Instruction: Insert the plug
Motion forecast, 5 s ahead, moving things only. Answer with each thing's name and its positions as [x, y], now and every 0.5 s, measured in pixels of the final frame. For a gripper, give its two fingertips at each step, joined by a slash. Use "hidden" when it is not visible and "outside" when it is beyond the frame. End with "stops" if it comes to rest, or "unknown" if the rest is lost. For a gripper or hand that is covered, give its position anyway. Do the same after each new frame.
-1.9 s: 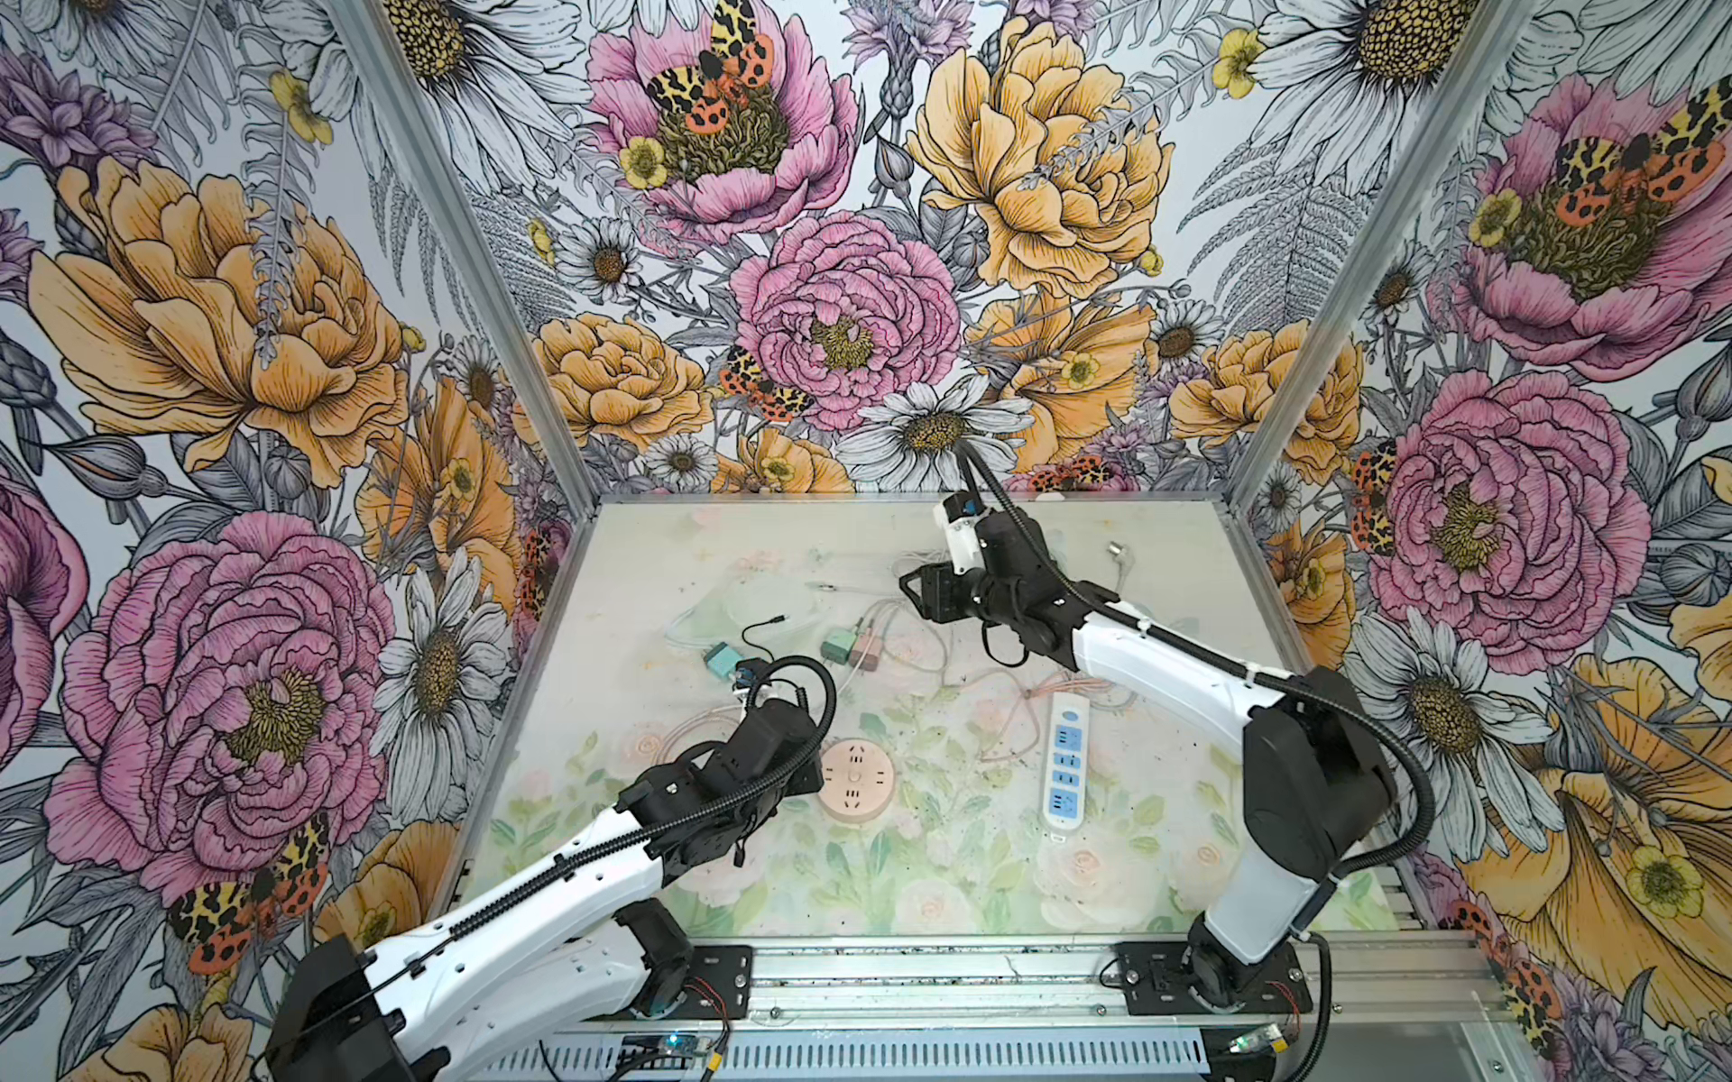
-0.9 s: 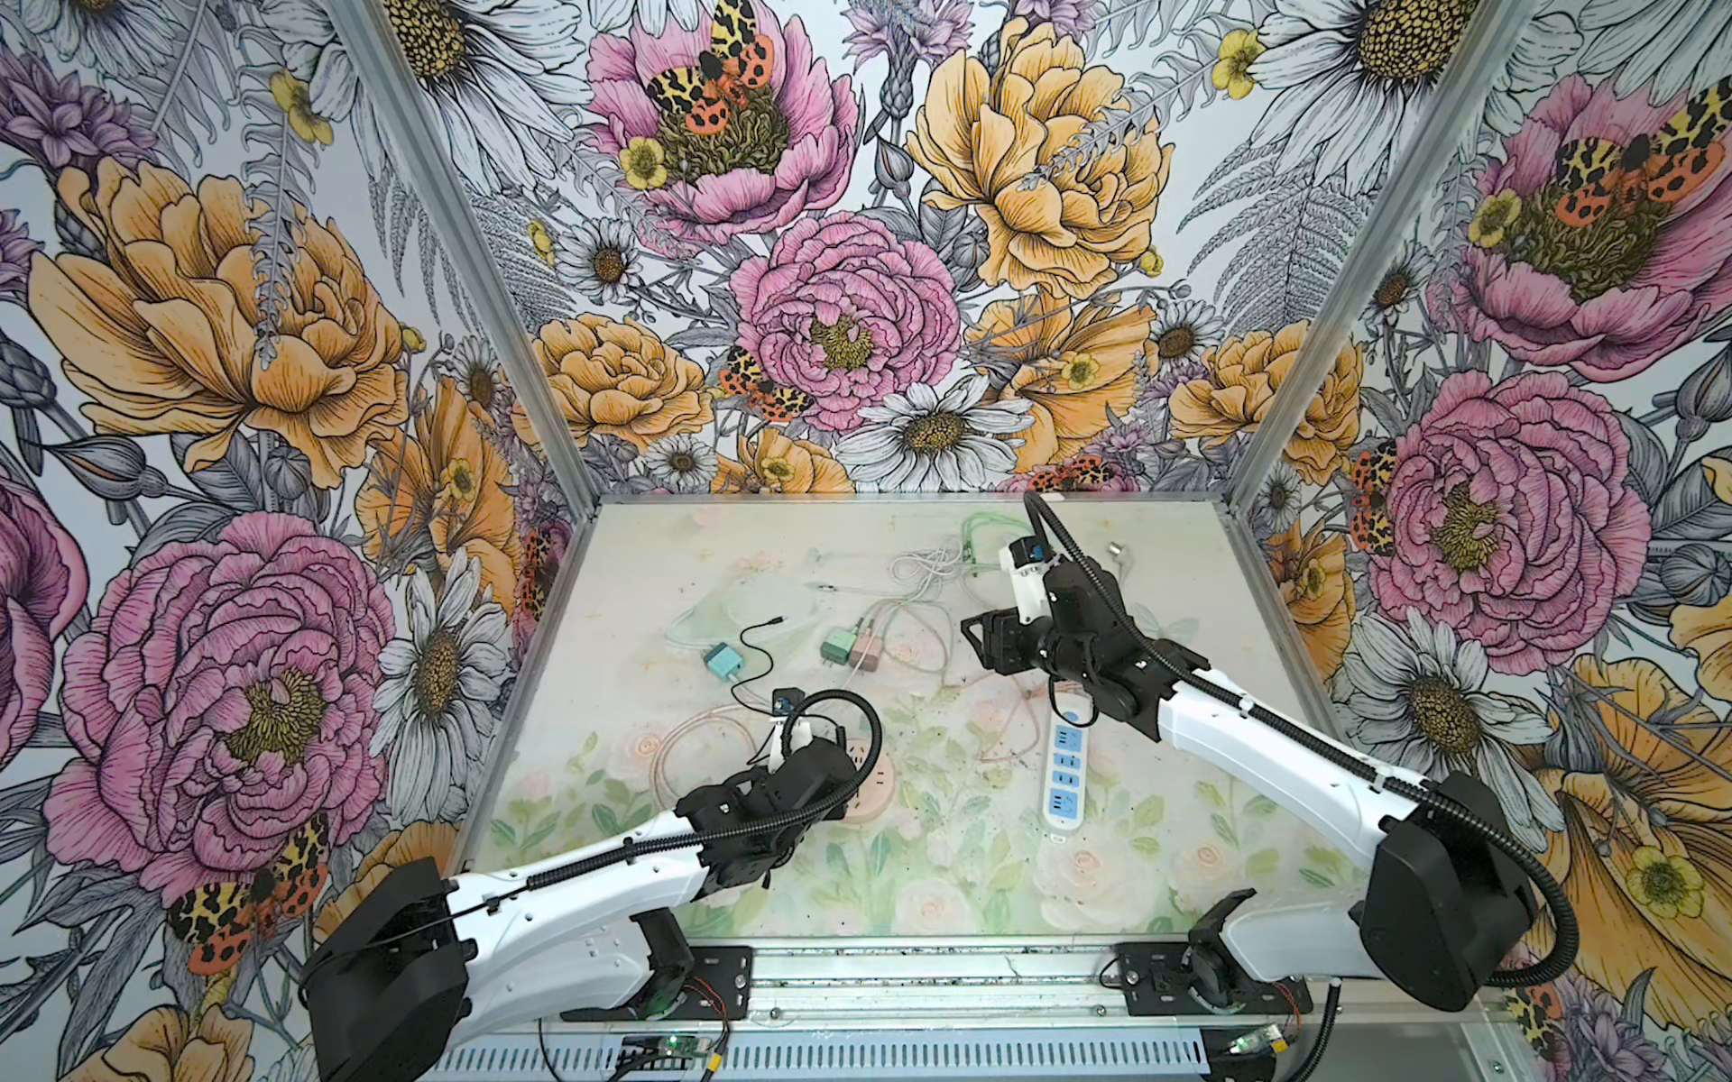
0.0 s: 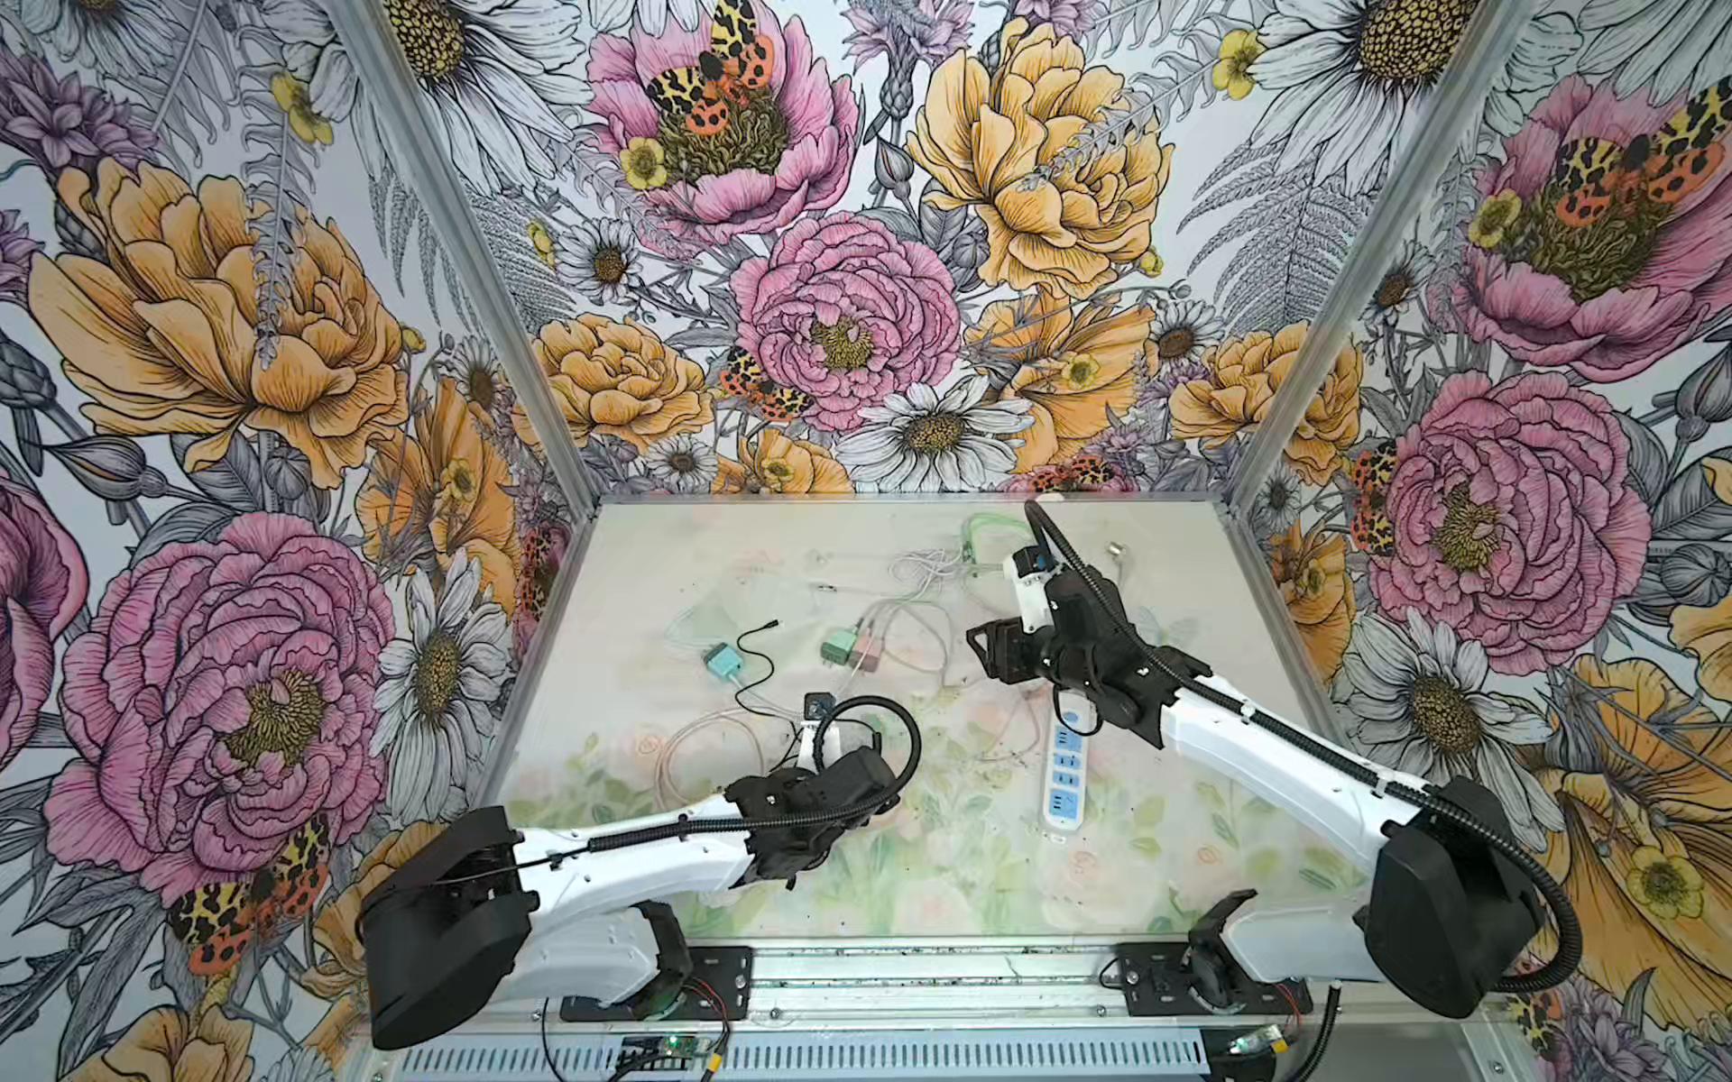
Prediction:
black cable: [758, 684] [766, 692] [761, 689] [757, 687] [764, 701] [768, 709] [768, 709] [768, 709] [770, 709] [769, 712] [762, 721]
left gripper: [866, 787]/[888, 801] [909, 793]/[928, 811] [879, 793]/[900, 810] [847, 781]/[870, 796] [766, 731]/[794, 738] [732, 688]/[770, 687] [747, 678]/[786, 675] [758, 675]/[794, 669] [765, 674]/[799, 665] [748, 671]/[774, 665] [692, 669]/[702, 666]

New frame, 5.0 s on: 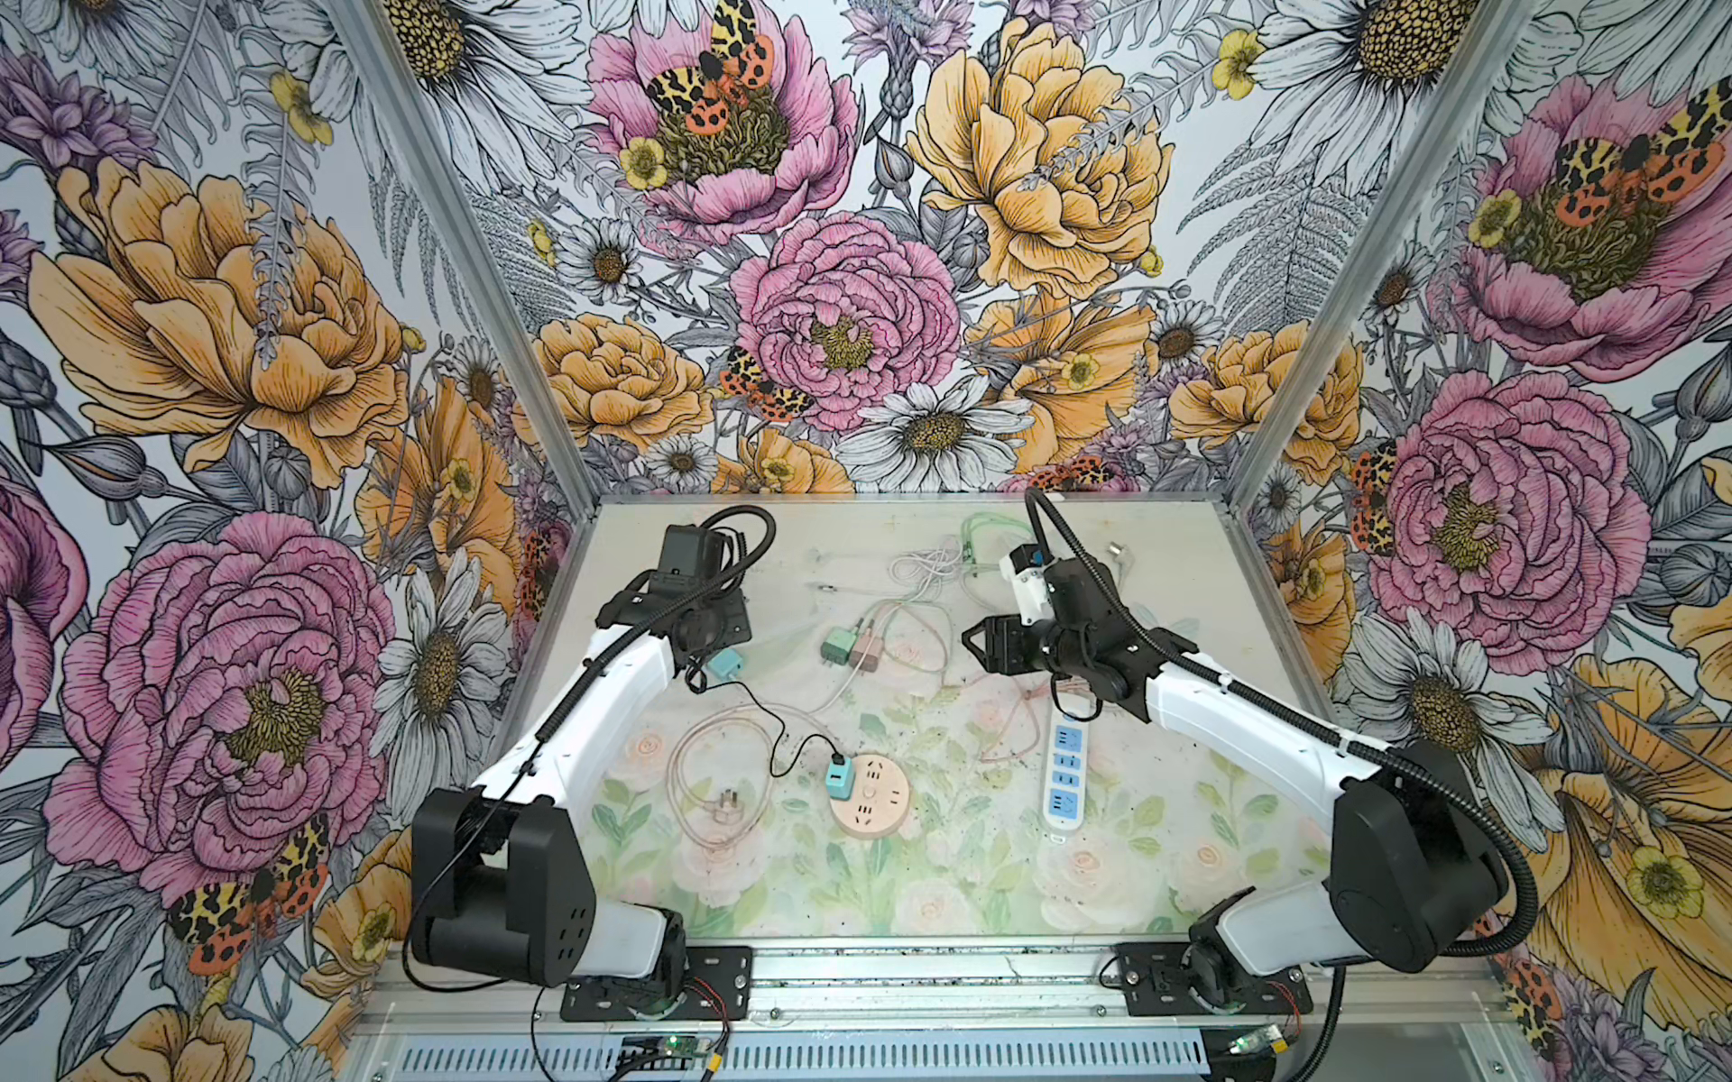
black cable: [763, 720] [745, 743] [731, 754] [720, 752] [710, 749] [709, 749] [712, 747] [727, 736] stops
left gripper: [693, 665]/[704, 663] [676, 717]/[687, 714] [703, 746]/[714, 751] [767, 756]/[778, 774] [832, 765]/[843, 796] [836, 766]/[847, 795] [844, 760]/[855, 793] [862, 755]/[870, 788] stops
right gripper: [964, 633]/[985, 668] [947, 646]/[970, 679] [940, 654]/[965, 686] [942, 657]/[967, 689] [944, 660]/[969, 692] [944, 660]/[969, 692] [944, 660]/[969, 692] [947, 668]/[969, 700] [936, 712]/[955, 743] [924, 760]/[940, 789] [917, 759]/[933, 789]

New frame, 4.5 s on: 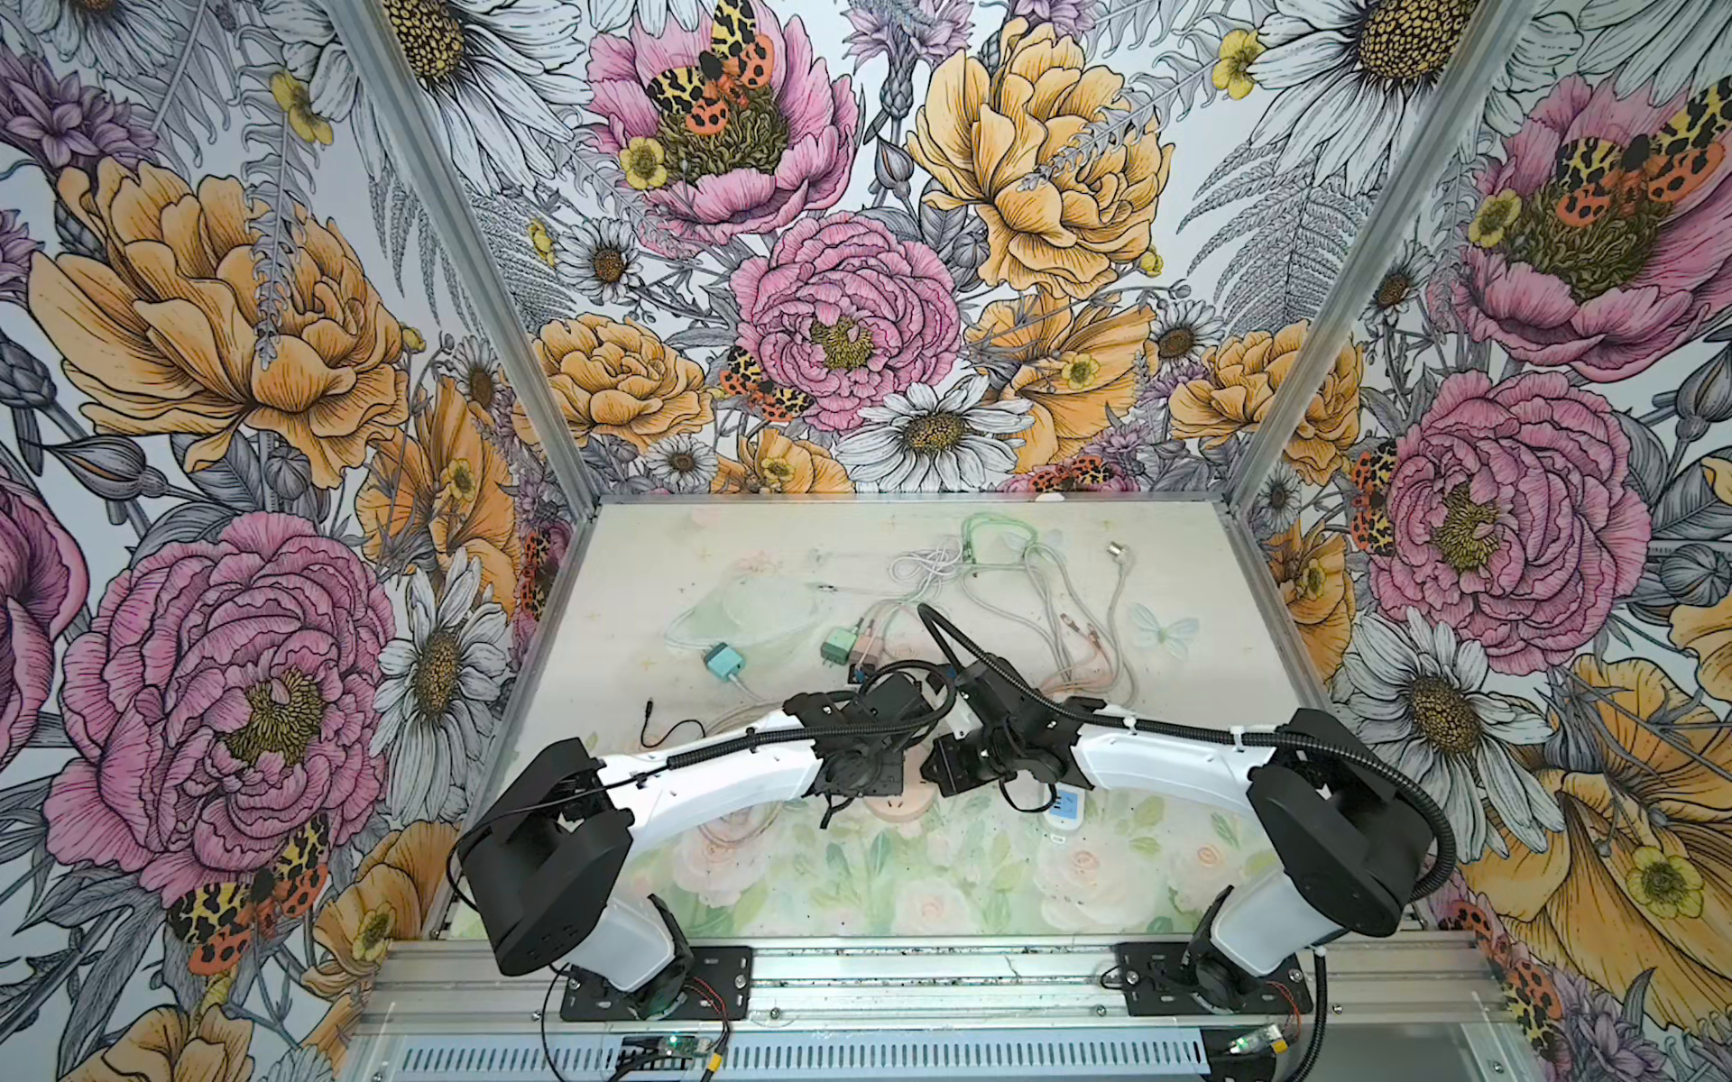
round pink power socket: [901, 782] [897, 782] [896, 782] [900, 782] [901, 784] [883, 789] [860, 796] stops
left gripper: [869, 752]/[877, 784] [871, 752]/[879, 784] [873, 752]/[882, 784] [874, 760]/[882, 792] [867, 776]/[877, 808] [798, 773]/[820, 785] [717, 752]/[753, 737] [702, 700]/[743, 678] [703, 673]/[745, 651] [708, 671]/[742, 651] [725, 639]/[754, 622]
right gripper: [923, 763]/[939, 793] [916, 759]/[933, 788] [915, 757]/[931, 787] [925, 755]/[939, 783] [941, 747]/[955, 774] [923, 746]/[935, 778] [898, 740]/[910, 778] [925, 697]/[938, 730] [948, 670]/[963, 704] stops

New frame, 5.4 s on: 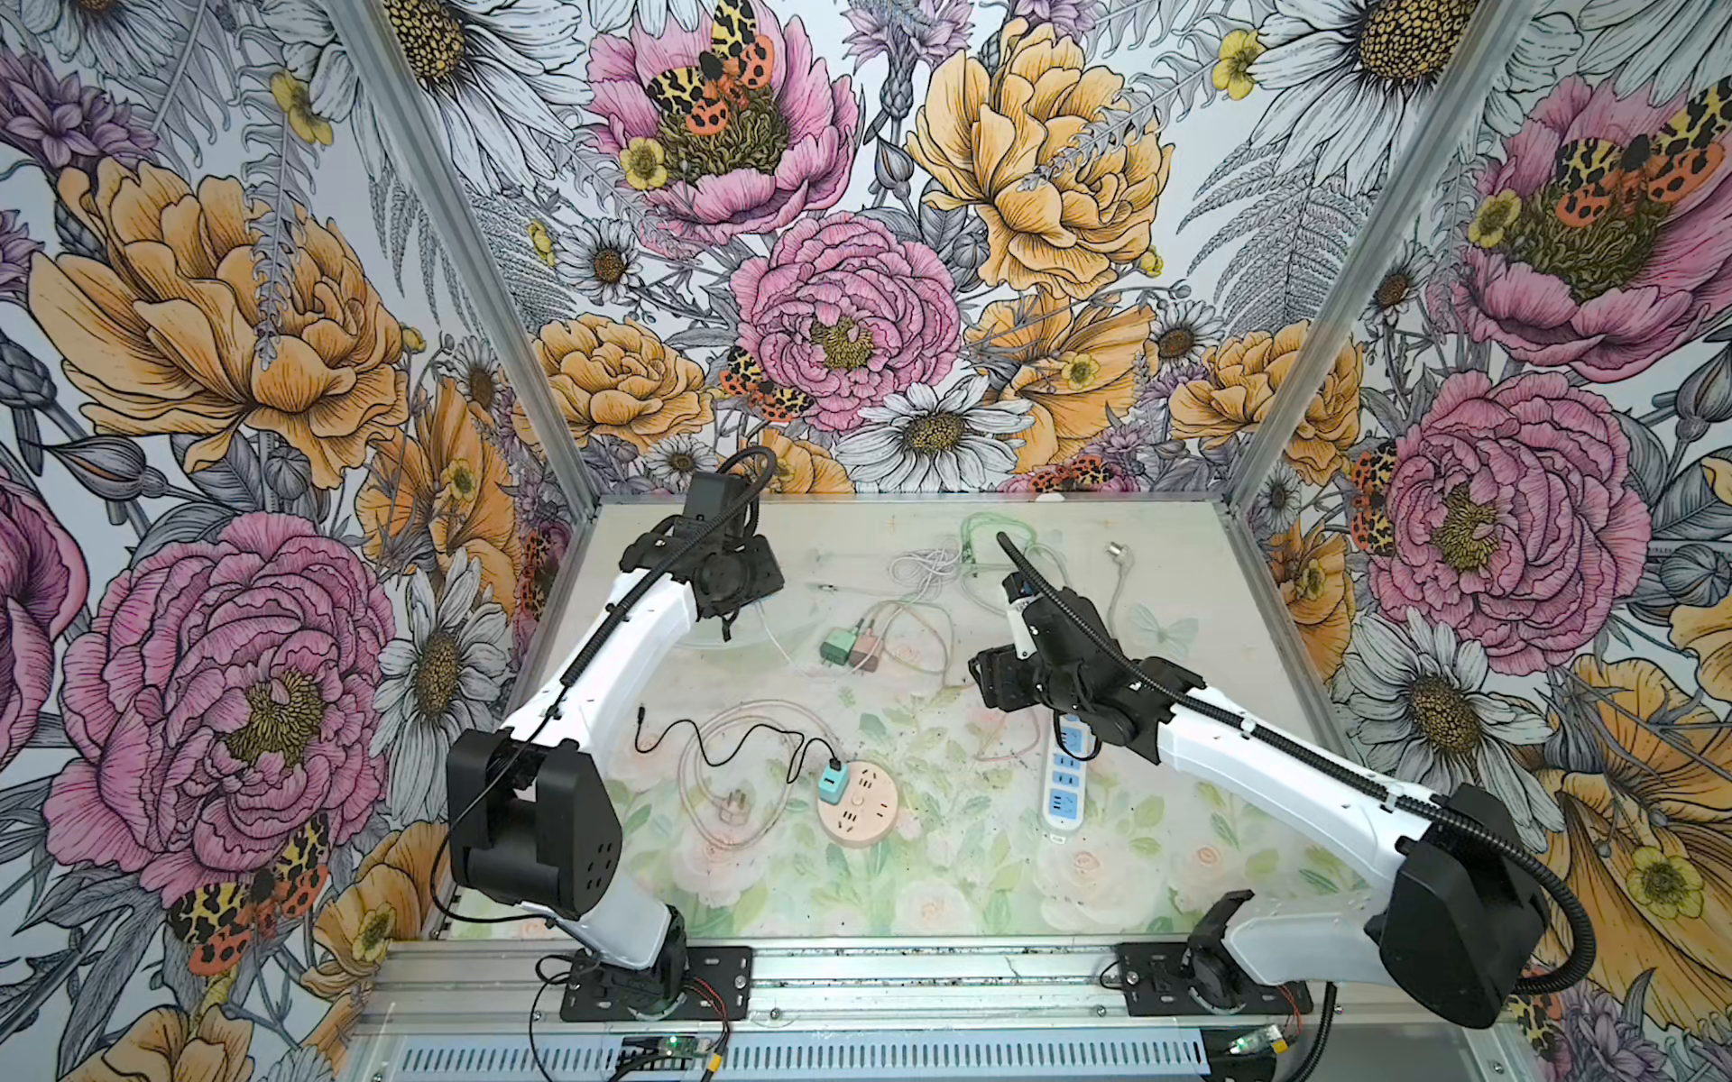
teal charger with white cable: hidden hidden hidden hidden hidden [865, 664] [885, 660] [916, 694] [936, 753] [952, 761] hidden
left gripper: [747, 598]/[774, 582] [781, 621]/[808, 604] [816, 661]/[839, 641] [844, 673]/[863, 650] [855, 673]/[874, 648] [856, 676]/[876, 652] [830, 685]/[850, 658] [790, 712]/[812, 689] [817, 749]/[844, 747] [877, 772]/[890, 798] [921, 776]/[920, 814]
right gripper: [971, 665]/[988, 706] [961, 671]/[984, 721] [902, 697]/[943, 735] [871, 703]/[914, 661] [860, 698]/[897, 659] [859, 684]/[885, 654] [877, 674]/[897, 652] [909, 709]/[926, 683] [932, 770]/[943, 737] [949, 777]/[960, 746] [948, 786]/[957, 758]

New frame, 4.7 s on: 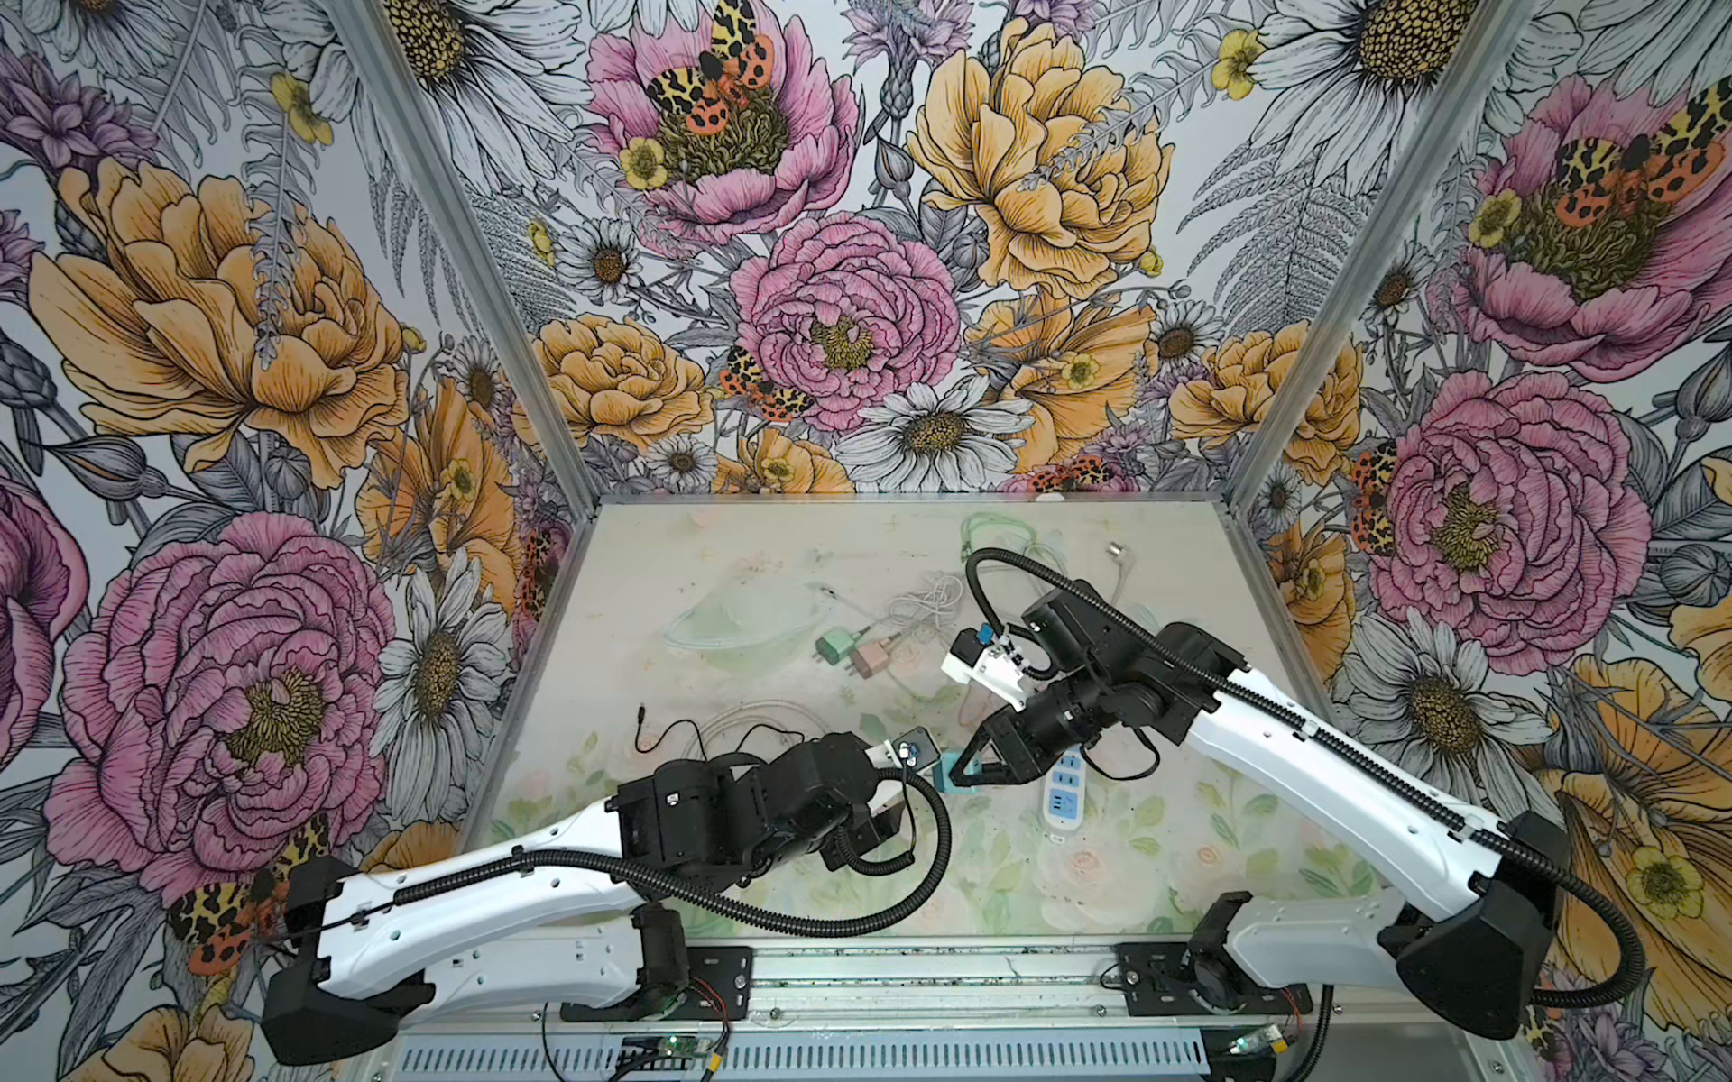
teal charger with white cable: [955, 768] hidden hidden hidden hidden hidden hidden hidden hidden hidden [948, 729]
left gripper: [901, 776]/[904, 814] [934, 776]/[931, 814] [938, 780]/[935, 810] [938, 779]/[935, 805] [931, 770]/[930, 794] [921, 756]/[922, 781] [917, 750]/[920, 775] [917, 749]/[920, 774] [924, 747]/[927, 771] [934, 741]/[936, 771] [855, 745]/[883, 770]
right gripper: [953, 784]/[964, 755] [944, 787]/[953, 760] [944, 791]/[953, 764] [947, 794]/[953, 760] [958, 783]/[969, 743] [976, 773]/[993, 745] [966, 766]/[987, 743] [944, 757]/[971, 728] [940, 760]/[963, 732] [939, 757]/[955, 733] [935, 743]/[951, 715]

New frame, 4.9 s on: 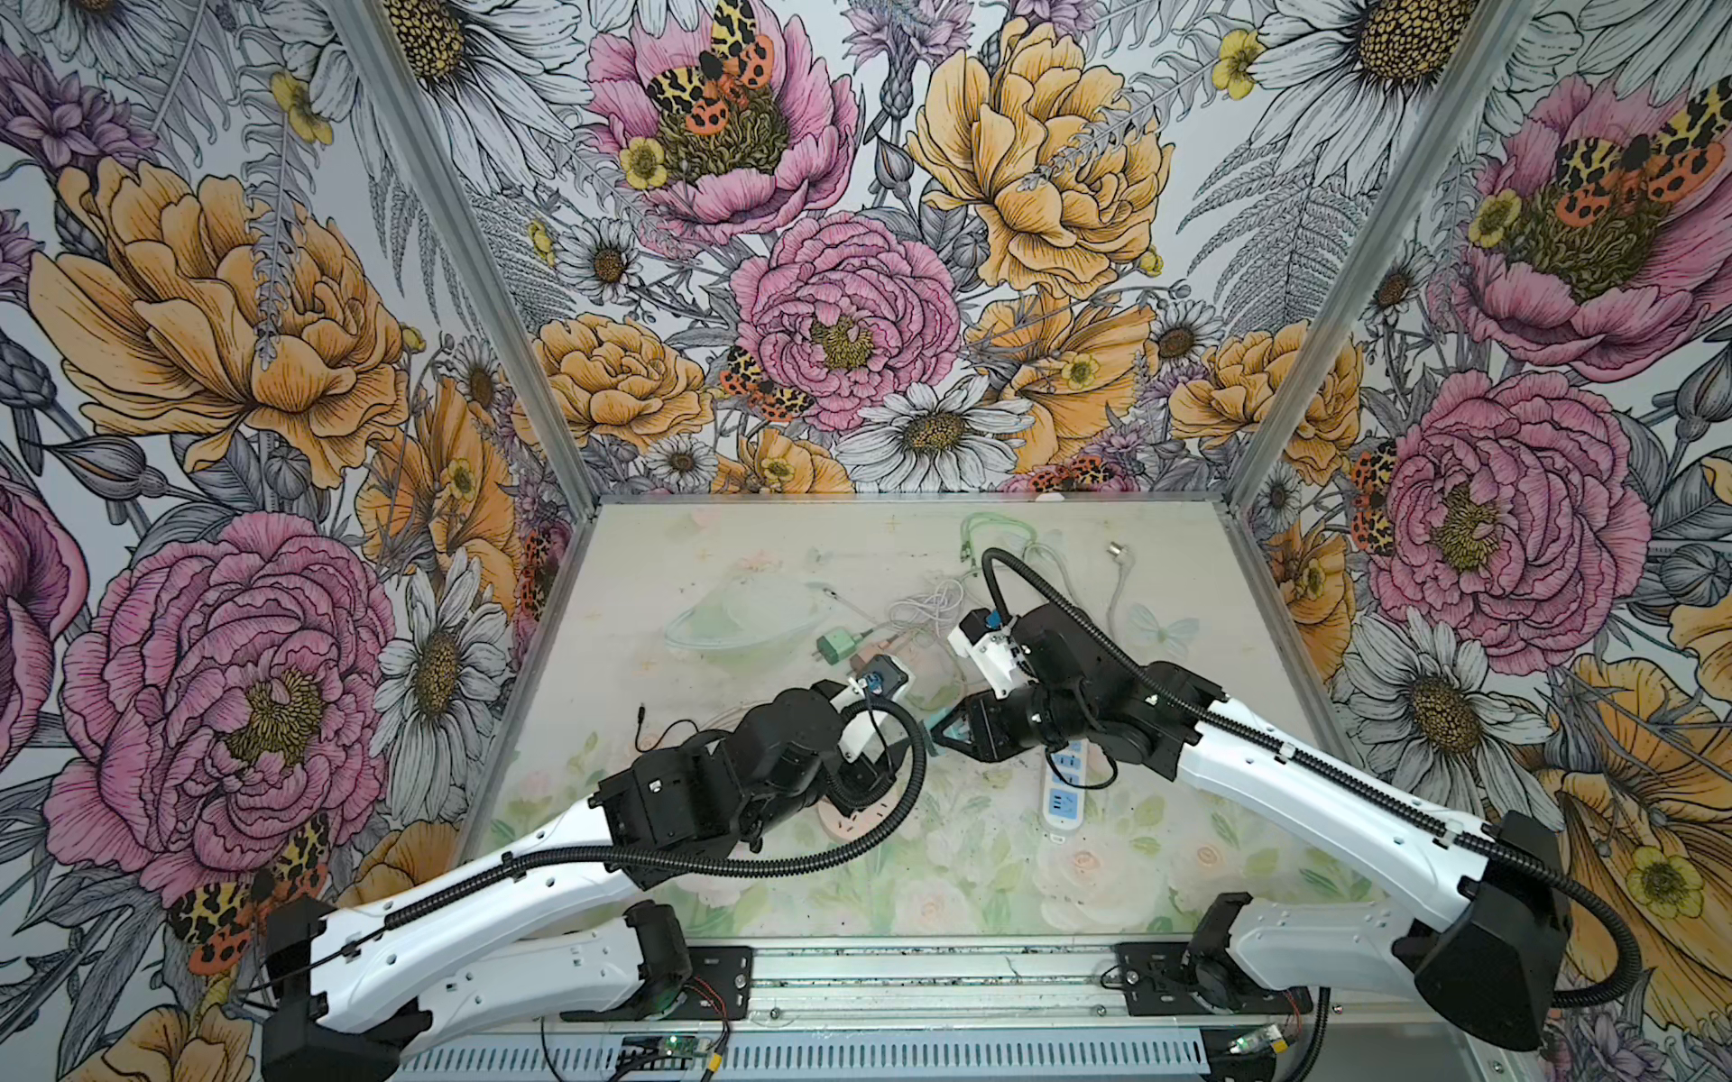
teal charger with white cable: [953, 728] [919, 739] hidden hidden hidden hidden hidden hidden hidden hidden hidden
left gripper: [866, 744]/[893, 771] [785, 755]/[816, 764] [812, 790]/[838, 806] [831, 846]/[854, 865] [841, 846]/[862, 861] [851, 831]/[873, 842] [839, 797]/[861, 810] [762, 741]/[787, 760] [736, 741]/[763, 752] stops
right gripper: [939, 741]/[955, 714] [912, 755]/[921, 723] [896, 773]/[902, 742] [900, 778]/[905, 749] [910, 775]/[915, 745] [915, 771]/[920, 741] [900, 769]/[906, 740] [880, 766]/[885, 739] [873, 774]/[878, 747] stops

